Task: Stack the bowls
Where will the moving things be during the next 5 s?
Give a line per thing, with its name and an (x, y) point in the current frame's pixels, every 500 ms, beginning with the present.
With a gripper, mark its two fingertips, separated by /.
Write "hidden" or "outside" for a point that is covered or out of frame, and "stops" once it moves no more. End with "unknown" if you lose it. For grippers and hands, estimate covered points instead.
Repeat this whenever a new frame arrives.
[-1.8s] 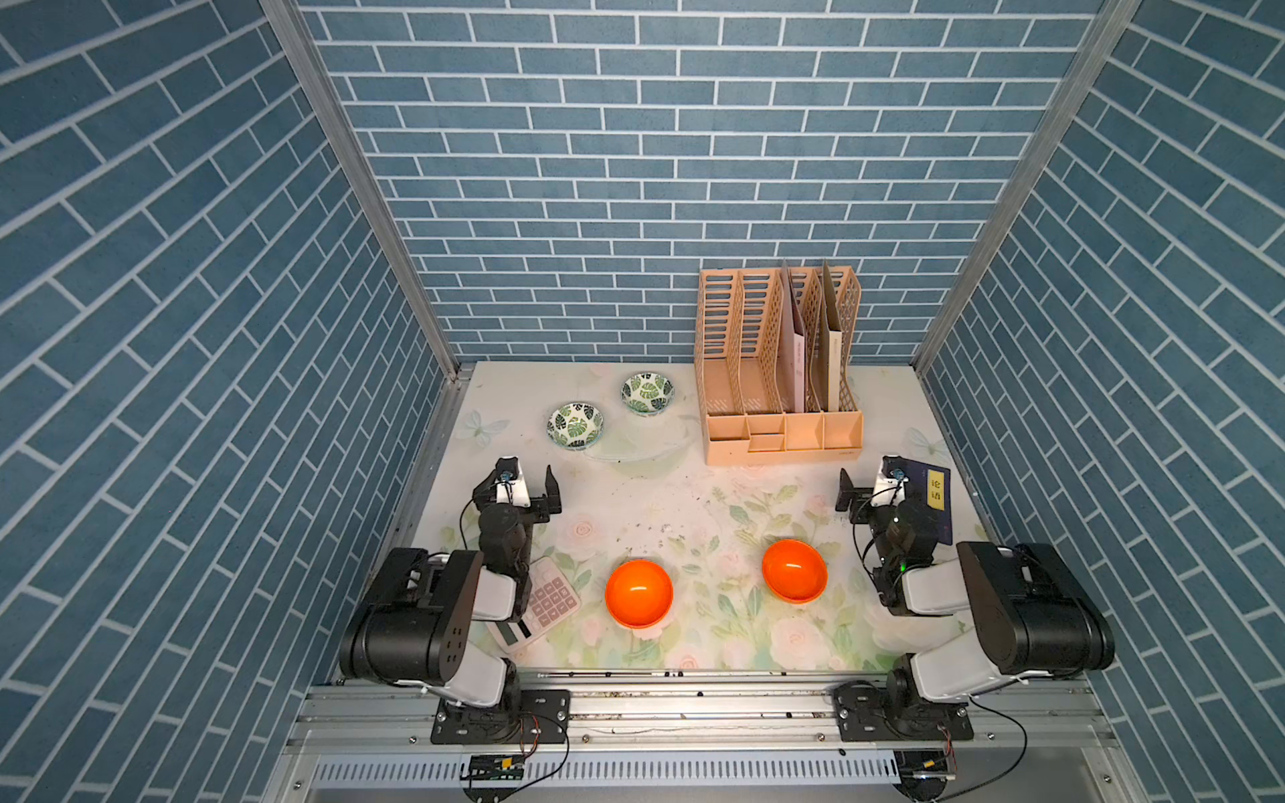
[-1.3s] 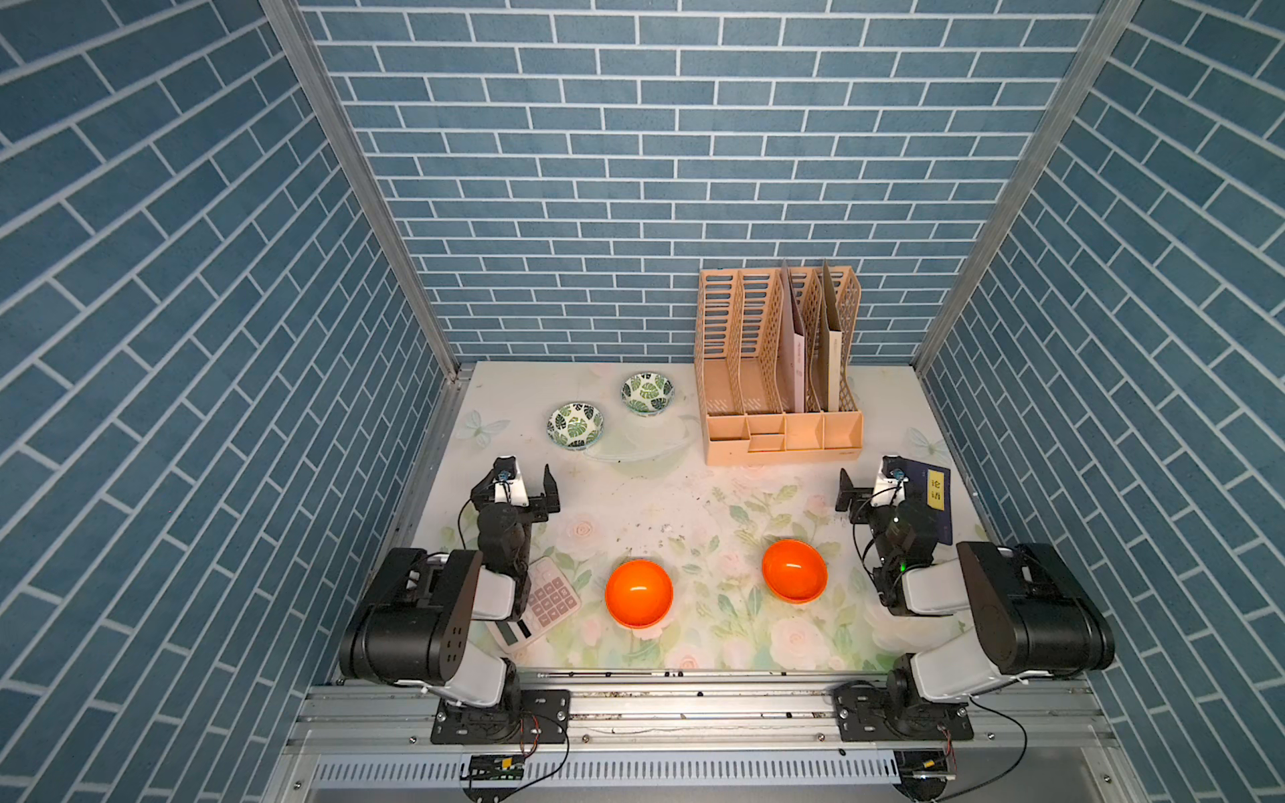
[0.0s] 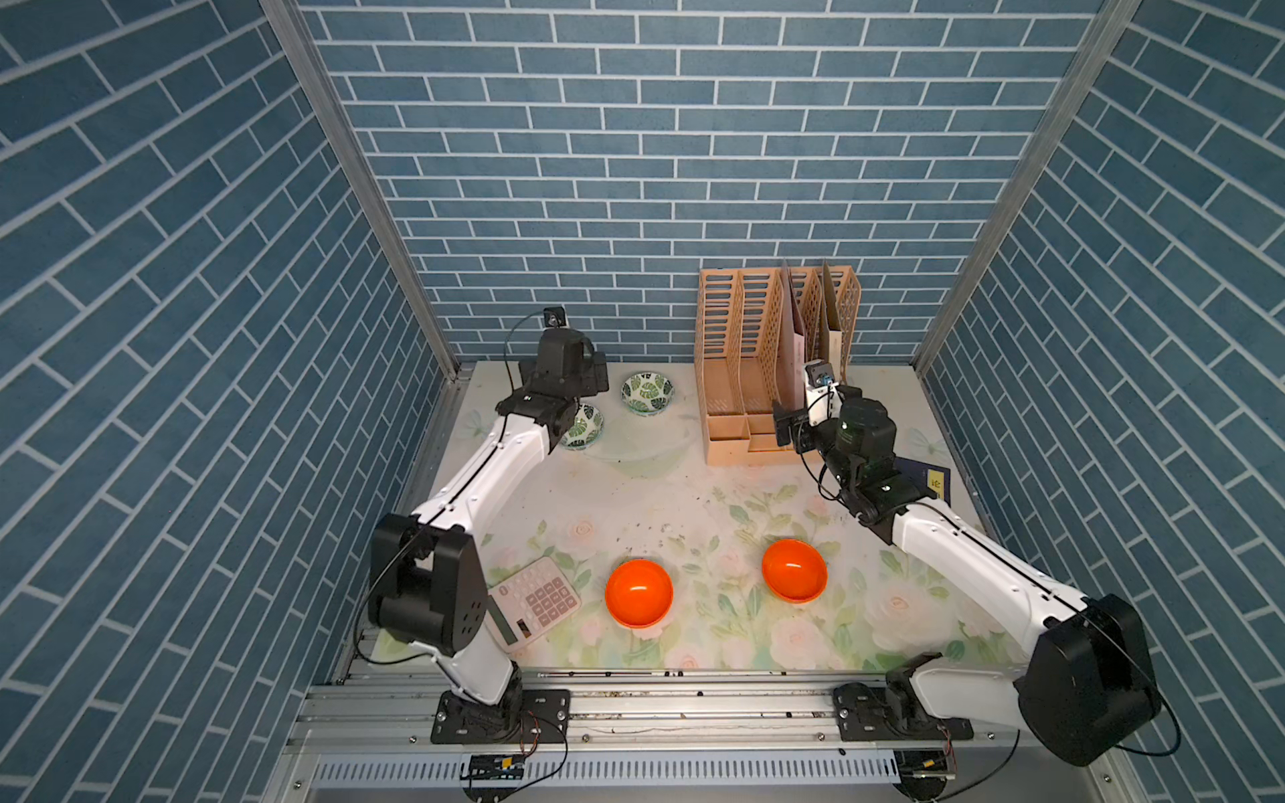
green leaf-patterned bowl: (574, 424) (574, 424) (574, 424) (574, 424) (577, 423) (581, 429) (590, 456) (610, 498) stops
robot's left gripper: (541, 365)/(593, 360) (530, 413)/(569, 396) (541, 444)/(572, 429) (544, 451)/(567, 440) (551, 441)/(561, 436) (558, 431)/(561, 430) (562, 469)/(566, 467) (583, 505)/(587, 504) (579, 519)/(591, 515) (566, 497)/(599, 487) (582, 411)/(611, 401)
robot's right gripper: (776, 402)/(829, 385) (751, 416)/(800, 397) (738, 424)/(786, 405) (734, 428)/(780, 408) (732, 431)/(777, 411) (731, 434)/(775, 415) (727, 434)/(772, 414) (720, 425)/(764, 405) (709, 426)/(752, 404) (707, 427)/(751, 405) (710, 440)/(753, 418)

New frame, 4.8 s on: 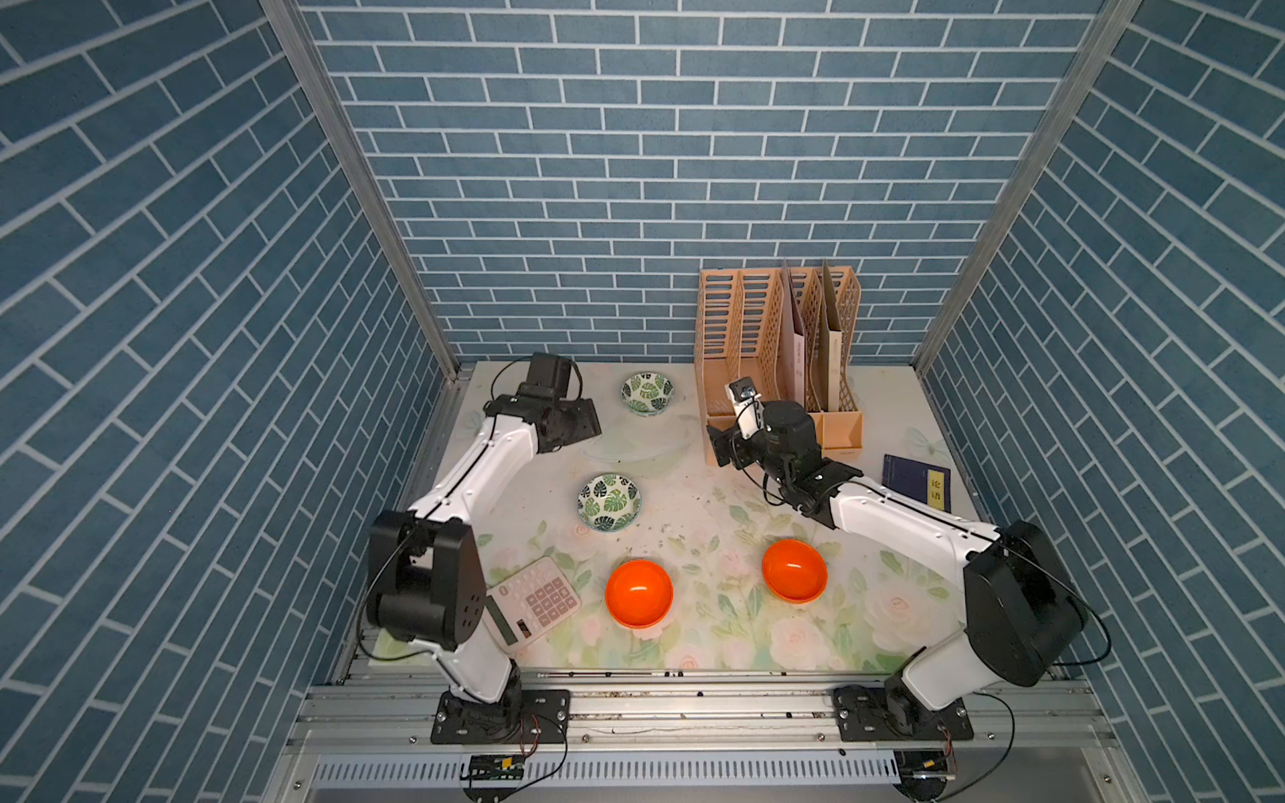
green leaf-patterned bowl: (646, 391) (646, 391) (646, 391) (646, 391) (646, 391) (648, 393) (650, 399) (640, 412) (622, 447) (611, 490) (612, 492)
robot's left gripper: (562, 435)/(596, 424) (598, 419)/(624, 410) (606, 388)/(630, 378) (613, 407)/(633, 398) (621, 406)/(634, 400) (626, 409)/(634, 405) (631, 406)/(634, 405) (622, 408)/(625, 406) (591, 463)/(595, 462) (583, 498)/(587, 496) (585, 500)/(589, 498)
robot's right gripper: (708, 428)/(751, 406) (716, 462)/(760, 440) (713, 469)/(756, 448) (712, 470)/(756, 449) (714, 472)/(758, 450) (715, 471)/(759, 450) (716, 473)/(760, 451) (713, 473)/(757, 452) (709, 456)/(755, 436) stops

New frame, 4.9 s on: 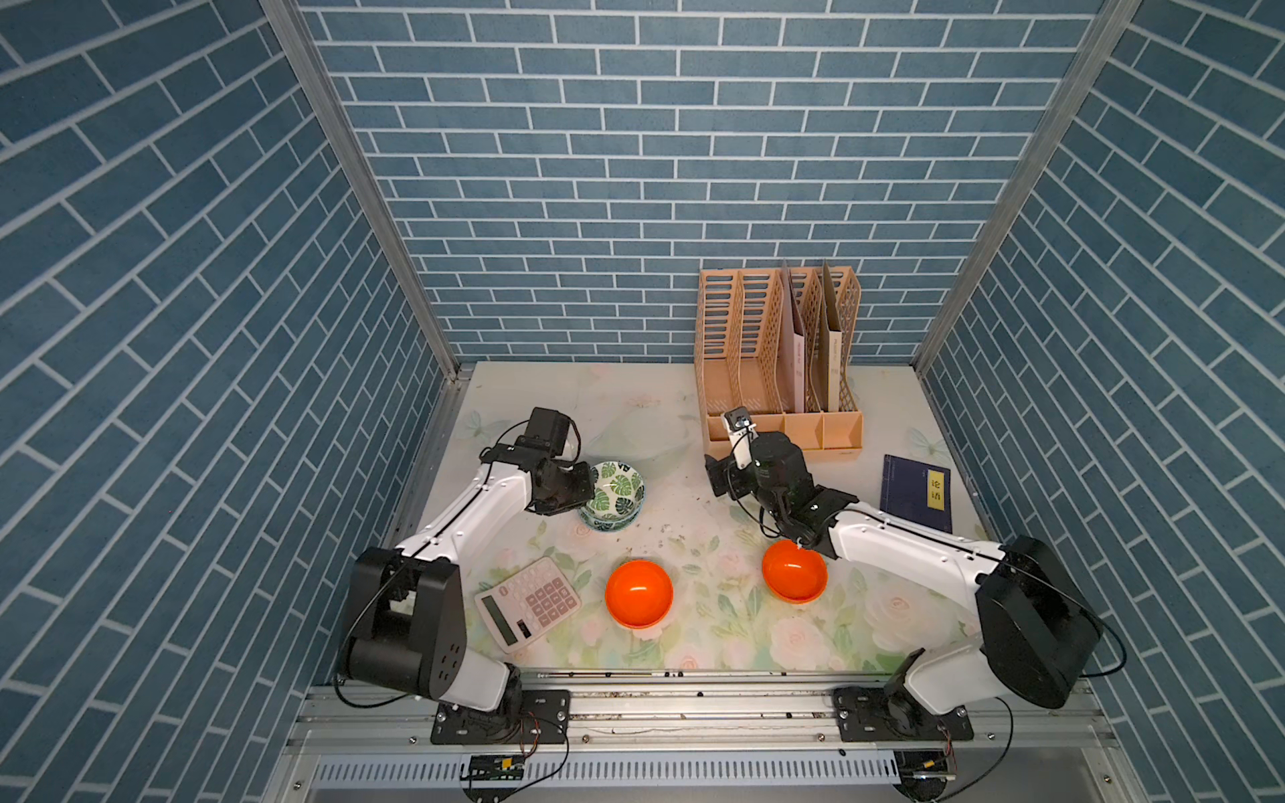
robot's right gripper: (706, 457)/(751, 436) (706, 459)/(750, 437) (707, 459)/(751, 437) (708, 458)/(752, 437) (707, 459)/(751, 437) (705, 461)/(748, 439) (705, 464)/(748, 442) (646, 473)/(682, 447) (632, 487)/(666, 464) (630, 486)/(658, 468) (630, 488)/(654, 472)

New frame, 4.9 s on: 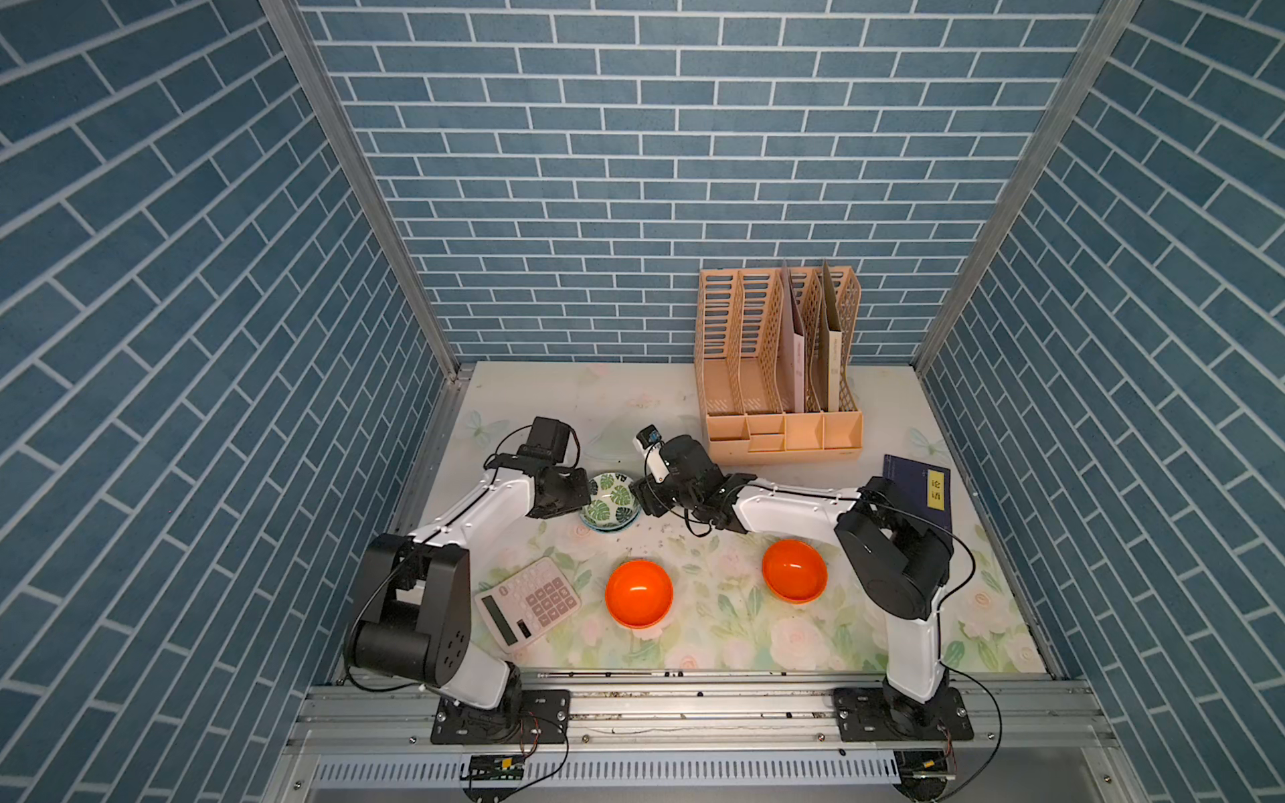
robot's left gripper: (575, 502)/(580, 500) (574, 502)/(581, 500) (574, 501)/(581, 499) (574, 500)/(581, 499) (569, 477)/(585, 472) (572, 496)/(582, 493) (573, 498)/(583, 495) (573, 498)/(583, 496) (569, 453)/(585, 448) (558, 447)/(607, 434) (559, 445)/(609, 434)
robot's right gripper: (631, 487)/(655, 472) (630, 488)/(654, 473) (635, 487)/(656, 473) (635, 488)/(657, 475) (641, 487)/(669, 470) (644, 467)/(674, 450) (646, 472)/(677, 456) (646, 472)/(677, 456) (651, 476)/(682, 459) (663, 564)/(692, 536) (661, 581)/(684, 560)

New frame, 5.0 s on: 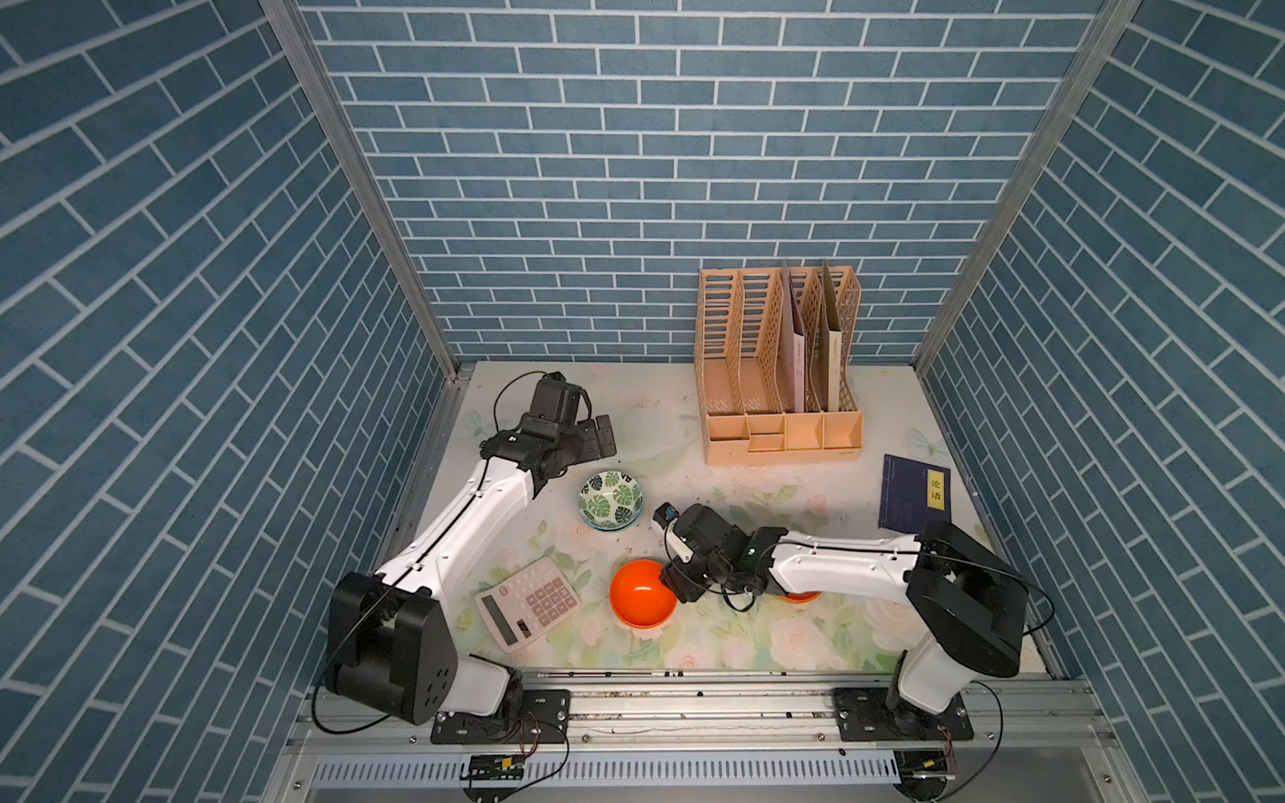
orange bowl: (642, 592) (652, 573) (673, 540) (683, 516) (685, 510) stops
robot's left gripper: (559, 445)/(609, 434) (556, 443)/(607, 432) (556, 444)/(607, 433) (556, 444)/(607, 433) (556, 444)/(607, 433) (556, 444)/(606, 433) (556, 444)/(606, 433) (555, 444)/(606, 433) (555, 443)/(605, 432) (565, 446)/(615, 438) (584, 449)/(633, 443)
robot's right gripper: (661, 581)/(684, 560) (658, 567)/(661, 565) (689, 524)/(692, 523) (702, 504)/(705, 502) (705, 499)/(708, 498) (710, 495)/(712, 493) (708, 493)/(711, 492) (705, 498)/(716, 494) (704, 484)/(727, 475) (784, 511)/(813, 509) (811, 556)/(840, 559)

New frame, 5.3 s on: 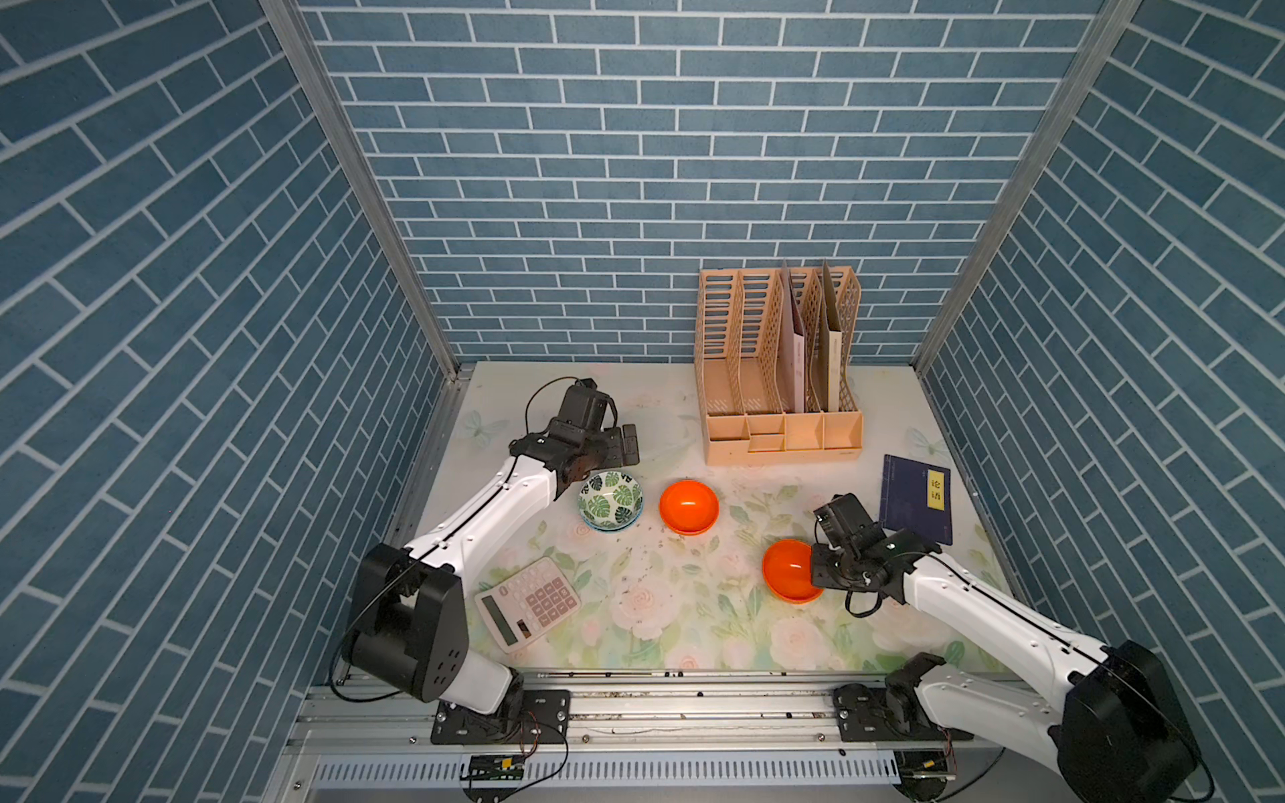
orange bowl: (793, 570) (771, 515) (742, 487) (718, 492) (693, 497) stops
robot's left gripper: (585, 448)/(634, 442) (585, 448)/(634, 442) (578, 448)/(628, 442) (574, 449)/(624, 443) (571, 448)/(622, 442) (570, 448)/(621, 442) (572, 448)/(623, 443) (612, 466)/(662, 470) stops
robot's right gripper: (814, 569)/(836, 571) (807, 531)/(811, 532) (721, 494)/(725, 494) (714, 491)/(717, 490) (709, 492)/(713, 491) (709, 496)/(713, 495) (705, 495)/(717, 493) (716, 492)/(727, 490) (716, 491)/(721, 491) stops

